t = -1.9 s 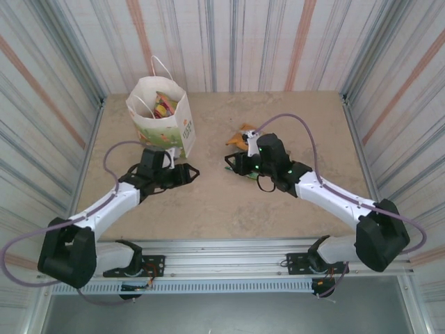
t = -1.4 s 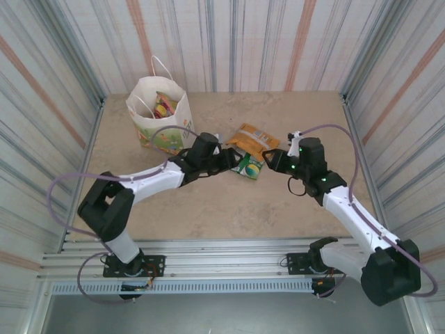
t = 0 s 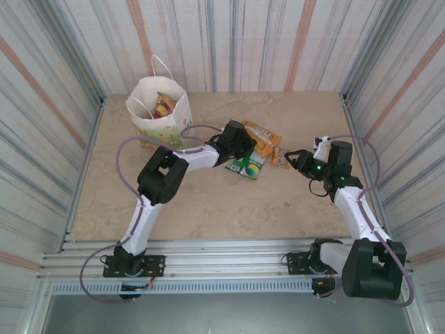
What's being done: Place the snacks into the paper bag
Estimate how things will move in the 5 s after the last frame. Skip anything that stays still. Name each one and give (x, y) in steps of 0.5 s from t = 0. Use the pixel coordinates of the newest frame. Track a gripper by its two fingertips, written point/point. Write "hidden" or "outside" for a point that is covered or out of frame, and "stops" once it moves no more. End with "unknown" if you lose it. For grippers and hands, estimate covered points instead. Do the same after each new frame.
large orange snack bag: (255, 139) (251, 147) (246, 154) (234, 168) (225, 167) (234, 164) (243, 165) (250, 166) (248, 156) (235, 141) (209, 119)
robot's left gripper: (253, 144)/(255, 142) (256, 134)/(256, 134) (250, 139)/(251, 139) (228, 172)/(228, 172) (213, 177)/(213, 177) (223, 174)/(223, 174) (228, 173)/(228, 173) (234, 173)/(234, 173) (228, 156)/(230, 164) (193, 141)/(206, 153) (139, 143)/(156, 140)
robot's right gripper: (285, 155)/(292, 160) (288, 153)/(295, 157) (289, 146)/(297, 148) (279, 159)/(290, 154) (262, 176)/(272, 163) (252, 179)/(257, 162) (250, 183)/(250, 168) (249, 179)/(251, 165) (253, 166)/(254, 163) (239, 147)/(240, 146) (199, 103)/(200, 102)

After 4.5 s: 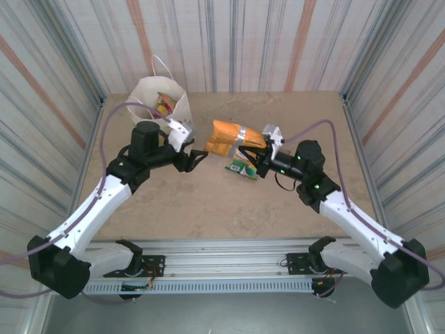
large orange snack bag: (235, 141) (209, 119) (182, 98) (156, 77) (151, 101) (149, 115) stops
robot's left gripper: (194, 141)/(207, 154) (140, 142)/(157, 140) (127, 149)/(144, 142) (122, 148)/(140, 140) (121, 148)/(139, 140) (124, 148)/(141, 140) (154, 144)/(168, 142) (201, 167)/(214, 172) (227, 159)/(238, 163) (232, 156)/(244, 159) (229, 160)/(238, 162)
robot's right gripper: (239, 148)/(241, 147) (199, 104)/(201, 103) (166, 80)/(168, 78) (162, 85)/(164, 84) (162, 93)/(170, 88) (163, 88)/(172, 82) (186, 106)/(196, 102) (239, 139)/(250, 140) (263, 155)/(273, 162) (261, 159)/(269, 167) (258, 160)/(265, 168)

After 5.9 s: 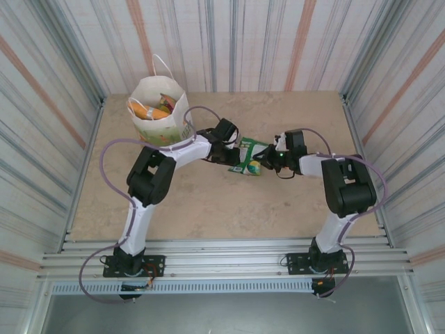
green snack bag: (249, 156) (250, 157) (240, 160) (213, 128) (181, 94) (159, 86) (156, 97) (164, 103) stops
robot's left gripper: (231, 161)/(239, 162) (223, 156)/(235, 158) (208, 165)/(220, 167) (164, 162)/(177, 159) (135, 154)/(146, 147) (131, 142)/(141, 135) (130, 138)/(140, 131) (134, 143)/(144, 137) (170, 161)/(180, 158) (206, 167)/(217, 168) (246, 153)/(254, 154)
robot's right gripper: (253, 157)/(255, 159) (254, 158)/(256, 159) (242, 162)/(245, 163) (219, 134)/(222, 134) (187, 99)/(189, 99) (160, 77)/(163, 76) (153, 85)/(161, 81) (161, 92)/(170, 88) (200, 119)/(210, 116) (246, 138)/(256, 139) (285, 145)/(293, 151)

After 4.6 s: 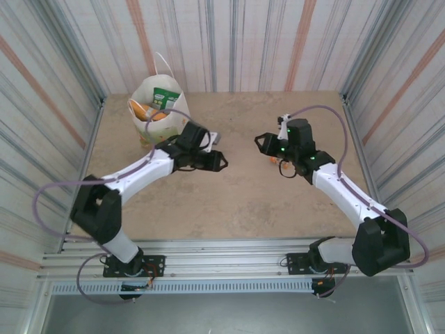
small clear and orange snack packet: (281, 157) (281, 157) (281, 157) (281, 156) (280, 152) (265, 136) (228, 112) (186, 89) (166, 79) hidden hidden
robot's left gripper: (216, 164)/(227, 165) (250, 152)/(258, 153) (257, 153)/(265, 153) (258, 152)/(265, 152) (256, 151)/(263, 151) (237, 149)/(245, 149) (190, 149)/(198, 147) (147, 141)/(155, 136) (134, 126)/(143, 120) (135, 113)/(141, 106) (139, 101)/(139, 101)
robot's right gripper: (256, 140)/(265, 142) (290, 148)/(297, 154) (289, 151)/(294, 158) (287, 154)/(290, 157) (291, 148)/(291, 148) (272, 134)/(272, 134) (229, 106)/(229, 106) (183, 79)/(183, 79) (163, 85)/(169, 85) (173, 89)/(180, 88) (182, 85)/(190, 85)

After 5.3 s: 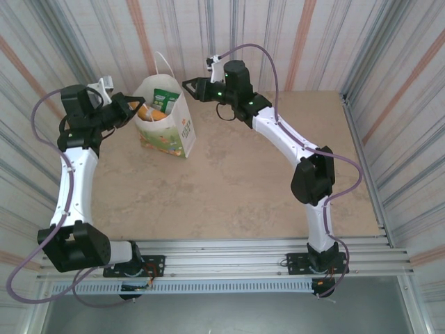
large orange snack bag: (149, 115) (152, 122) (152, 144) (152, 145) (155, 145) (172, 140) (192, 131) (196, 133) stops
green snack bag: (164, 104) (165, 109) (165, 129) (165, 130) (170, 130) (193, 129) (221, 133) (224, 136) stops
white printed paper bag: (163, 118) (165, 122) (165, 141) (165, 143) (169, 142) (189, 140) (208, 144) (212, 146) stops
robot's left gripper: (143, 100)/(143, 100) (148, 110)/(148, 110) (145, 131)/(145, 131) (143, 135)/(143, 135) (143, 135)/(143, 135) (159, 121)/(159, 121) (186, 110)/(186, 110) (181, 112)/(192, 110) (129, 136)/(153, 131) (136, 159)/(158, 154) (133, 162)/(156, 161)
robot's right gripper: (184, 85)/(192, 84) (184, 84)/(194, 84) (174, 84)/(184, 83) (163, 93)/(171, 91) (166, 94)/(166, 94) (197, 90)/(197, 90) (233, 111)/(233, 111) (244, 112)/(257, 110) (288, 136)/(314, 136) (299, 164)/(323, 166) (305, 166)/(328, 170)

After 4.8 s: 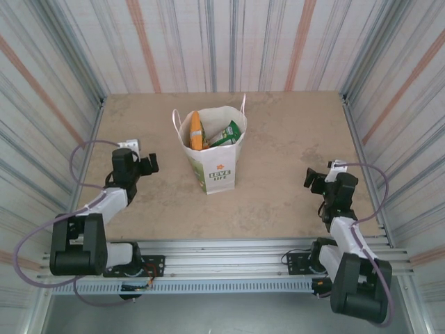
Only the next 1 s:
robot's right gripper: (308, 169)/(331, 173) (298, 155)/(320, 157) (294, 154)/(316, 155)

